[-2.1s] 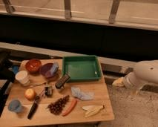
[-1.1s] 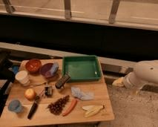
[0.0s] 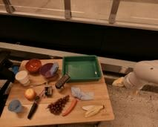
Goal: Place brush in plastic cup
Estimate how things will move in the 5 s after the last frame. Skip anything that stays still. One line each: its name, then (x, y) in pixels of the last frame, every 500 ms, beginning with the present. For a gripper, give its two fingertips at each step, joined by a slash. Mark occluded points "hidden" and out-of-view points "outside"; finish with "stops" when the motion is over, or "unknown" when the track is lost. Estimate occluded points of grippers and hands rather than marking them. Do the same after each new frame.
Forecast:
robot's right gripper: (116, 84)/(135, 96) (113, 84)/(133, 94) (95, 84)/(115, 90) (93, 84)/(112, 89) (88, 81)/(107, 85) (73, 79)/(92, 81) (76, 79)/(95, 80) (70, 78)/(88, 78) (57, 82)/(74, 80) (47, 88)/(65, 84) (45, 88)/(63, 84)

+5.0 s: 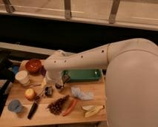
black-handled brush: (40, 101) (40, 101) (40, 101) (40, 101) (40, 101) (40, 101) (39, 100) (38, 98) (38, 96) (39, 94) (39, 88)
apple: (30, 94) (30, 94) (30, 94) (30, 94) (30, 94) (30, 94) (31, 93) (31, 92) (32, 91) (32, 91) (31, 90)
robot's right gripper: (45, 88)/(63, 84) (34, 94)/(53, 90) (29, 98)/(48, 92) (28, 99)/(47, 94) (31, 100)/(50, 95) (32, 101)/(50, 96) (30, 99)/(48, 95) (31, 98)/(45, 96) (37, 97)/(41, 97) (38, 95)/(39, 95) (40, 91)/(41, 90)

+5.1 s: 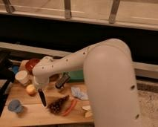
black-handled brush: (39, 87) (34, 87) (28, 87) (24, 89) (23, 92) (22, 93) (23, 98) (22, 103) (22, 104) (22, 106) (23, 107)
robot's right gripper: (40, 89)/(42, 89) (34, 90)/(35, 89) (30, 89)/(30, 88) (24, 94)/(25, 93) (23, 95)/(24, 95) (23, 97)/(24, 96) (24, 103)/(25, 102) (24, 109)/(24, 108) (24, 109)/(24, 108) (23, 111)/(24, 110) (23, 113)/(24, 111)

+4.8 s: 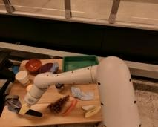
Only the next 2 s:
black-handled brush: (22, 107) (23, 108) (24, 108) (23, 111) (11, 125)
blue plastic cup: (15, 106) (15, 106) (16, 106) (14, 107) (12, 112)
robot's right gripper: (23, 112)/(24, 111) (22, 117)/(26, 110) (22, 119)/(29, 105) (22, 119)/(30, 105) (25, 111)/(36, 97)

